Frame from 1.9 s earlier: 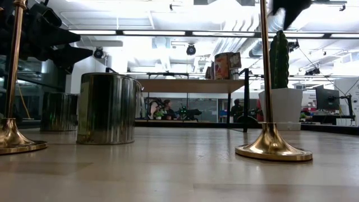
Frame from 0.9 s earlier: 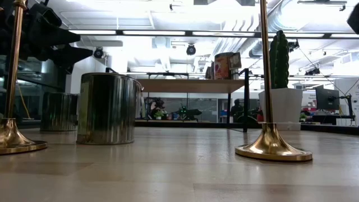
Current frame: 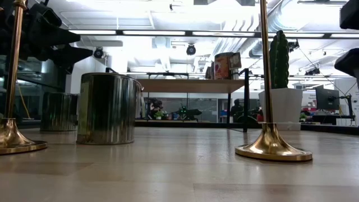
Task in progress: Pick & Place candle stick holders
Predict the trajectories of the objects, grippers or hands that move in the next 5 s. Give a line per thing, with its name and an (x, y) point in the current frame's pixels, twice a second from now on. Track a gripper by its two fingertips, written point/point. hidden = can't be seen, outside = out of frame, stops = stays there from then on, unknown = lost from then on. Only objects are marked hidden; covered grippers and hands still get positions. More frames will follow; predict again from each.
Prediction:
brass candlestick holder: hidden hidden hidden hidden (356, 84) (333, 71) (282, 49) (240, 39) (208, 32) (196, 28) (184, 25)
robot's left gripper: (91, 53)/(79, 39) (91, 53)/(79, 39) (91, 53)/(79, 39) (91, 53)/(79, 39) (91, 53)/(79, 39) (91, 53)/(79, 39) (91, 53)/(79, 39) (91, 53)/(79, 39) (91, 53)/(79, 39) (91, 48)/(78, 33) (87, 13)/outside
robot's right gripper: outside outside outside outside outside/(352, 63) (318, 47)/(312, 52) (268, 29)/(266, 34) (230, 21)/(230, 25) (201, 16)/(202, 20) (194, 15)/(196, 19) (183, 6)/(185, 10)

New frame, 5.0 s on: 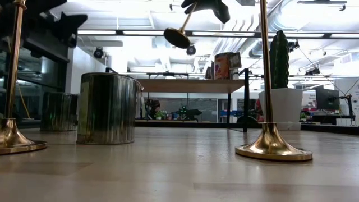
robot's left gripper: (86, 15)/outside outside outside outside outside outside (165, 12)/(163, 1) (194, 26)/(198, 17) (196, 27)/(198, 23) stops

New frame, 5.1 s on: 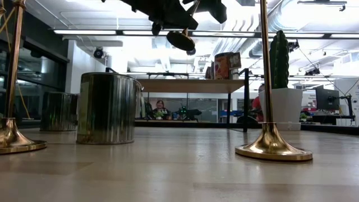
brass candlestick holder: (187, 26) (180, 27) (171, 29) (161, 33) (157, 41) (154, 51) (151, 61) (147, 67) (145, 68) (142, 66) (142, 66)
robot's left gripper: (197, 25)/(197, 25) (192, 30)/(193, 30) (170, 32)/(171, 32) (164, 39)/(164, 39) (165, 47)/(166, 47) (164, 61)/(164, 60) (154, 70)/(155, 70) (149, 73)/(150, 73) (146, 76)/(147, 76) (143, 80)/(146, 80) (141, 78)/(147, 78)
robot's right gripper: (185, 3)/(187, 12) (197, 0)/(201, 16) (222, 11)/(226, 24) (231, 11)/(236, 27) (238, 22)/(243, 38) (238, 28)/(244, 43) stops

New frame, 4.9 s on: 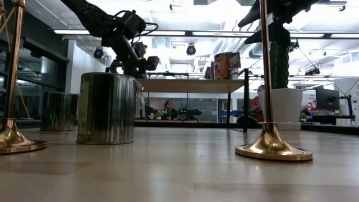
robot's left gripper: (143, 80)/(147, 80) (136, 68)/(145, 68) (123, 55)/(130, 53) (83, 76)/(90, 74) (62, 84)/(70, 85) (47, 93)/(55, 95) (51, 90)/(60, 91) (52, 85)/(61, 78) (59, 85)/(62, 77) (56, 85)/(69, 77) (53, 90)/(72, 84)

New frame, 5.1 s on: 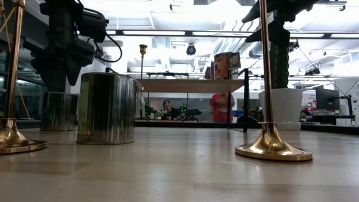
robot's left gripper: (52, 91)/(71, 85) (50, 96)/(68, 92) (50, 88)/(67, 82) (55, 84)/(71, 82) (55, 88)/(71, 85) (64, 92)/(73, 89) (59, 93)/(68, 93) (59, 93)/(66, 93) (48, 99)/(54, 100) (49, 103)/(53, 104) (49, 104)/(54, 103)

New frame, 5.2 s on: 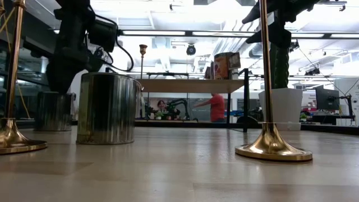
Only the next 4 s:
silver metal can: (54, 112) (52, 111) (51, 111) (51, 111) (59, 111) (72, 111) (77, 111) (83, 111) (89, 111)
robot's left gripper: (47, 104)/(53, 101) (45, 103)/(42, 101) (57, 85)/(57, 84) (49, 92)/(43, 94) (56, 104)/(54, 106) (69, 107)/(69, 107) (73, 107)/(74, 107) (85, 107)/(89, 106) (79, 122)/(82, 123)

